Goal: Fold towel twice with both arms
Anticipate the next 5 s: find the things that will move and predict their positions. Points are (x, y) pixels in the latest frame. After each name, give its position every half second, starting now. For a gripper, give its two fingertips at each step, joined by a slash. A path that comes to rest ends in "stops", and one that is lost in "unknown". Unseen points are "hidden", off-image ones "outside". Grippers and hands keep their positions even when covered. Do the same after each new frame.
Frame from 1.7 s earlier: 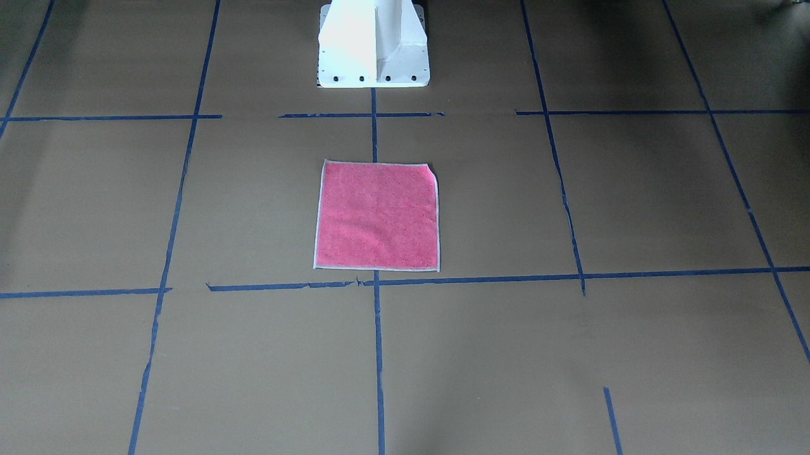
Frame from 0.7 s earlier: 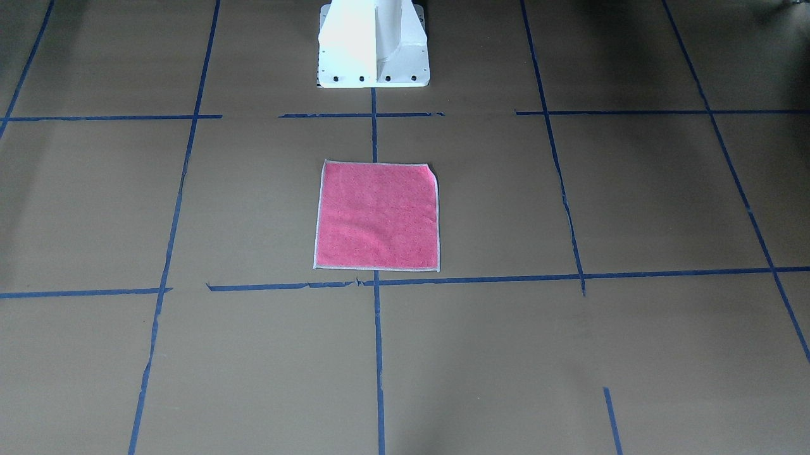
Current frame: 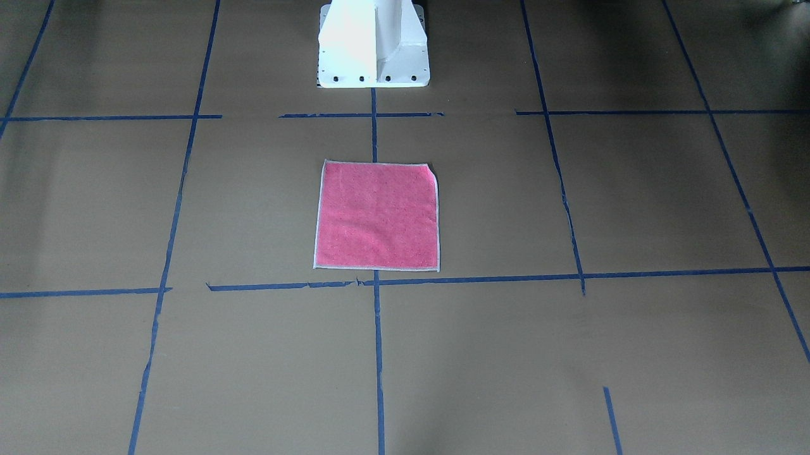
robot's left gripper: outside (746, 261)/(692, 262) (583, 245)/(533, 248) (479, 211)/(431, 214) (445, 184)/(399, 185) (450, 174)/(405, 175) (451, 169)/(409, 176) (444, 156)/(407, 172) (457, 158)/(422, 176) stops
robot's right gripper: outside outside (158, 236)/(102, 238) (238, 202)/(187, 204) (276, 174)/(229, 178) (297, 158)/(252, 161) (303, 157)/(258, 157) (311, 155)/(270, 147) (312, 153)/(272, 144) (316, 152)/(277, 142) (327, 166)/(288, 156)

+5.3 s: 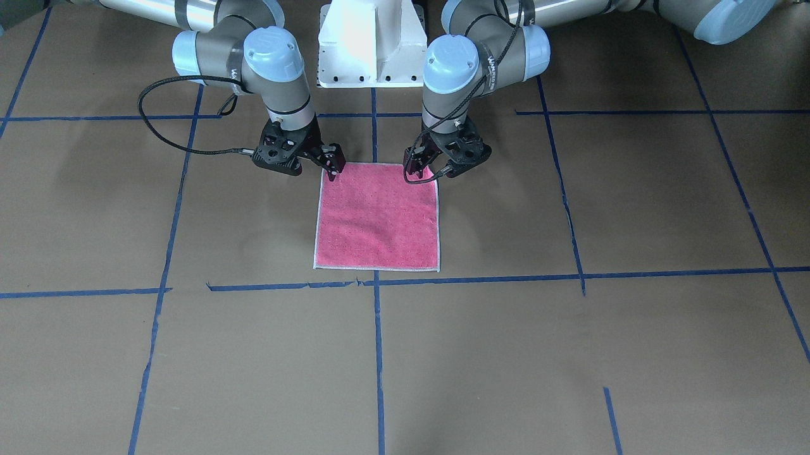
robot's left gripper: (454, 159)/(420, 176) (454, 160)/(421, 177) (454, 161)/(422, 177) (445, 167)/(429, 175) (443, 167)/(428, 174) (439, 168)/(426, 174) (436, 169)/(427, 173) stops
robot's right gripper: (332, 178)/(294, 168) (340, 177)/(302, 168) (340, 177)/(302, 168) (340, 177)/(302, 168) (341, 176)/(303, 167) (342, 174)/(304, 165) (342, 174)/(304, 165) (342, 174)/(303, 165) (341, 174)/(303, 165) (344, 170)/(307, 158) (341, 169)/(308, 159)

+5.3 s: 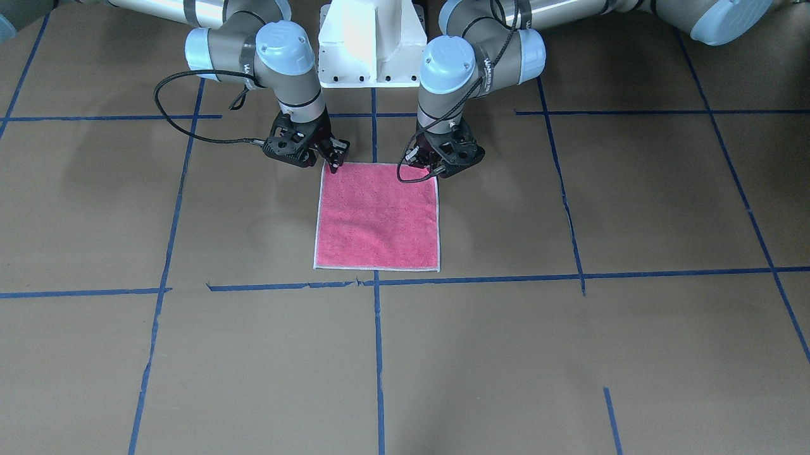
pink and grey towel: (377, 216) (377, 216) (377, 216) (377, 217) (377, 218) (377, 221) (376, 225) (376, 229) (376, 231) stops
robot's left gripper: (430, 171)/(430, 171) (431, 171)/(430, 171) (431, 171)/(430, 171) (431, 171)/(430, 171) (430, 175)/(429, 175) (430, 181)/(430, 181) (430, 186)/(430, 186) (432, 199)/(431, 200) (435, 207)/(435, 207) stops
robot's right gripper: (338, 170)/(311, 162) (330, 168)/(325, 166) (328, 166)/(328, 166) (327, 167)/(327, 167) (323, 172)/(322, 171) (320, 177)/(319, 176) (321, 183)/(321, 183) (315, 195)/(315, 194) stops

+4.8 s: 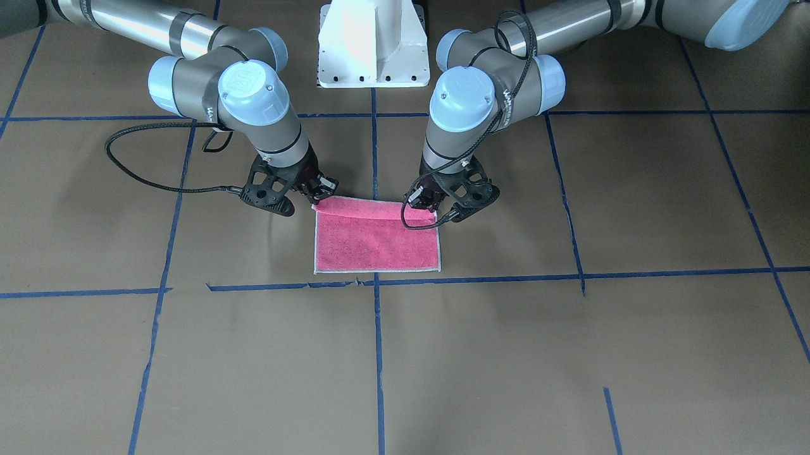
robot's left gripper: (431, 210)/(431, 210) (427, 214)/(426, 215) (424, 223)/(424, 224) (432, 239)/(431, 240) (436, 248)/(436, 248) (440, 250)/(433, 256) (458, 247)/(430, 274) (495, 245)/(462, 270) (514, 225)/(477, 240) (480, 219)/(442, 227) (464, 219)/(431, 224)
robot's right gripper: (317, 200)/(316, 200) (312, 203)/(312, 203) (315, 217)/(315, 217) (316, 229)/(316, 229) (310, 237)/(310, 237) (308, 241)/(308, 241) (306, 257)/(282, 248) (266, 284)/(224, 265) (201, 265)/(155, 251) (186, 259)/(140, 246) (184, 259)/(139, 246)

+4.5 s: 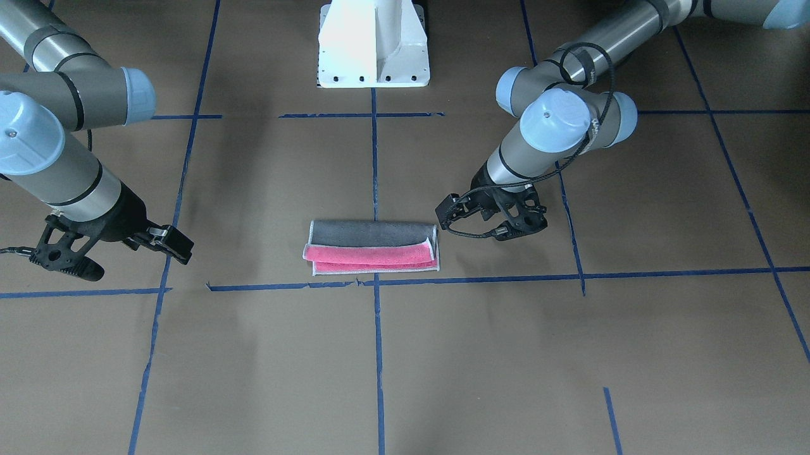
pink and grey towel: (373, 246) (373, 246) (373, 246) (373, 246) (373, 246) (373, 246) (373, 246) (371, 248) (365, 251) (358, 253) (351, 254)
robot's left gripper: (481, 219)/(443, 227) (465, 218)/(431, 224) (450, 228)/(429, 232) (447, 234)/(430, 237) (442, 231)/(426, 234) (438, 229)/(425, 231) (435, 230)/(428, 231) (429, 229)/(428, 230) (415, 227)/(414, 228) (390, 221)/(390, 221) (360, 227)/(359, 228)

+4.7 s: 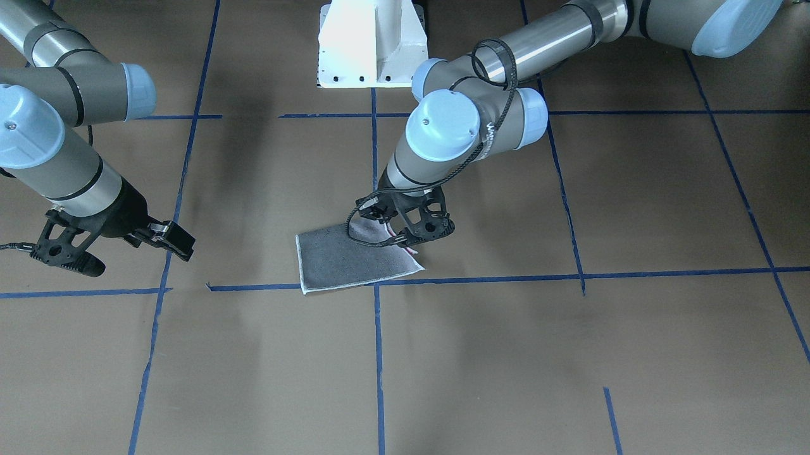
pink and grey towel: (356, 254) (349, 254) (343, 254) (336, 254) stops
robot's left gripper: (381, 221)/(380, 221) (352, 231)/(351, 231) (326, 235)/(325, 235) (316, 231)/(315, 232) (310, 225)/(309, 225) (306, 226)/(305, 226) (304, 225)/(297, 226) (318, 219)/(273, 223) (388, 226)/(335, 230) (560, 239)/(506, 235) (739, 243)/(681, 233)
robot's right gripper: (188, 256)/(142, 243) (187, 256)/(141, 244) (184, 257)/(138, 244) (178, 253)/(132, 241) (171, 250)/(126, 237) (168, 248)/(123, 235) (165, 241)/(120, 228) (165, 237)/(120, 225) (147, 242)/(101, 230) (64, 240)/(9, 236) outside

